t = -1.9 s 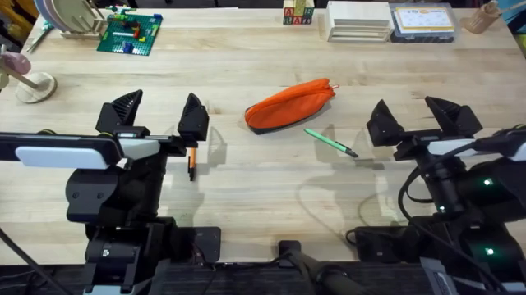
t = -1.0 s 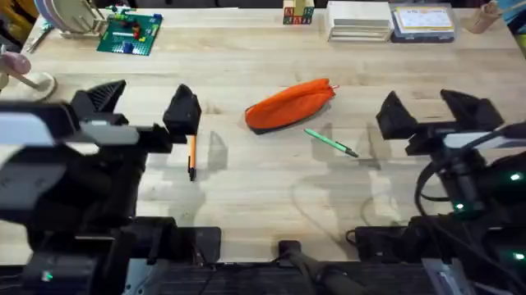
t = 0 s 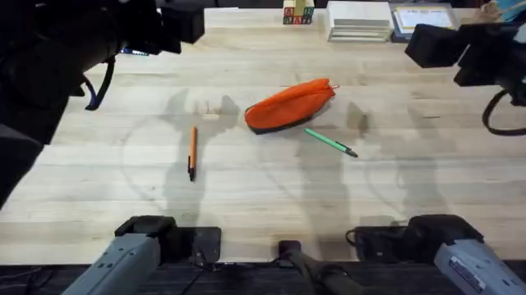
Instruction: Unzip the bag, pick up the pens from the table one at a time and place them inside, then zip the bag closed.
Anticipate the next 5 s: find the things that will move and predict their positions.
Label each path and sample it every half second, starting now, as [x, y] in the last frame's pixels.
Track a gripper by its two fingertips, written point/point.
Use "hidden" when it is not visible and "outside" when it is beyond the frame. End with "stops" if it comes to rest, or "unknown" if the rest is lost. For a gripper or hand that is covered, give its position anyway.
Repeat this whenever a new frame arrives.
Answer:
robot's left gripper: outside/[189, 9] [199, 25]/[238, 58] [248, 55]/[269, 98] [246, 72]/[266, 113] [250, 95]/[266, 125] [255, 98]/[270, 125] [262, 111]/[262, 111] stops
robot's right gripper: [422, 27]/[482, 26] [422, 29]/[483, 25] [423, 26]/[485, 22] [423, 26]/[485, 21] [423, 26]/[485, 21] [423, 26]/[485, 21] [414, 30]/[473, 25] [376, 49]/[419, 44] [368, 44]/[397, 46] [353, 63]/[371, 72] [330, 72]/[348, 79]

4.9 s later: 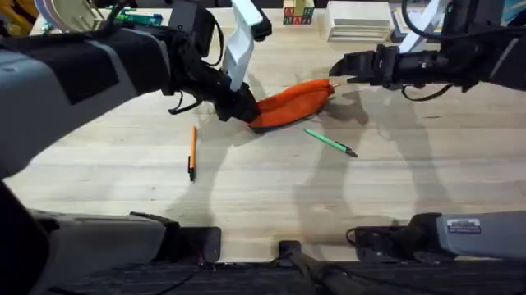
robot's right gripper: [331, 71]/[349, 78] [317, 78]/[334, 82] [311, 78]/[326, 82] [310, 78]/[323, 82] [311, 77]/[323, 81] [313, 71]/[326, 75] [321, 65]/[339, 65] [342, 55]/[363, 57] [349, 60]/[372, 63] [338, 70]/[357, 77] [329, 74]/[343, 83]

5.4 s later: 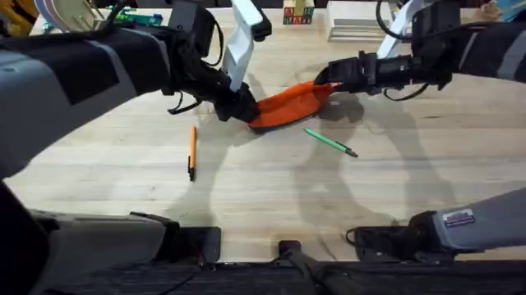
robot's right gripper: [315, 80]/[329, 87] [313, 73]/[323, 81] [317, 77]/[324, 88] [325, 64]/[332, 72] [326, 77]/[346, 73] [331, 72]/[365, 66] [328, 68]/[361, 73] [328, 69]/[361, 78] [316, 88]/[348, 98] [295, 94]/[325, 101] [300, 93]/[319, 97]

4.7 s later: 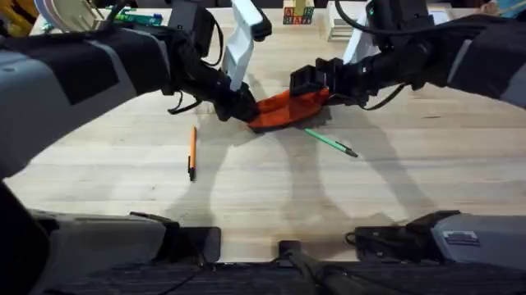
robot's left gripper: [262, 110]/[262, 111] [261, 110]/[261, 110] [261, 110]/[261, 110] [261, 110]/[261, 110] [261, 110]/[261, 110] [261, 110]/[261, 110] [261, 110]/[261, 110] [261, 110]/[261, 110] [260, 111]/[260, 111] [261, 111]/[261, 111] [255, 97]/[269, 125]
robot's right gripper: [293, 93]/[323, 100] [306, 94]/[317, 96] [311, 98]/[315, 99] [314, 96]/[315, 96] [314, 93]/[314, 93] [297, 89]/[297, 89] [274, 90]/[274, 90] [254, 98]/[254, 98] [249, 97]/[273, 90] [264, 91]/[296, 79] [291, 68]/[324, 62]

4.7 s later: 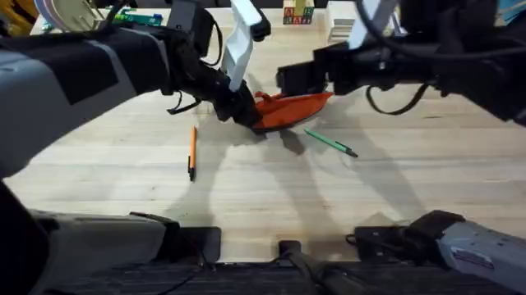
robot's left gripper: [259, 106]/[264, 115] [255, 95]/[270, 122] [250, 83]/[267, 114] [236, 74]/[256, 105] stops
robot's right gripper: [278, 78]/[311, 68] [298, 72]/[331, 66] [313, 62]/[349, 43] [320, 56]/outside [321, 57]/[336, 0] [319, 40]/[319, 39] [304, 80]/[304, 80] [297, 93]/[297, 93] [291, 89]/[291, 89] [290, 100]/[290, 100] [291, 118]/[289, 83]

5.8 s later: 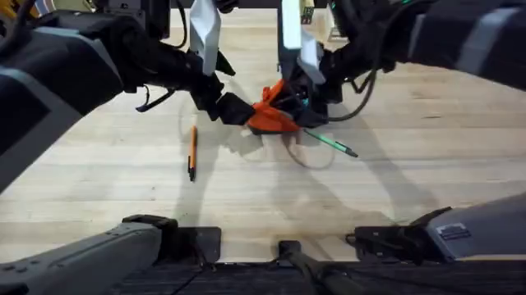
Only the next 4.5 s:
robot's right gripper: [292, 116]/[292, 80] [317, 114]/[330, 68] [355, 117]/[380, 82] [345, 128]/[367, 100] [329, 141]/[349, 113] [322, 150]/[338, 122] [317, 157]/[331, 130] [319, 154]/[335, 128] stops

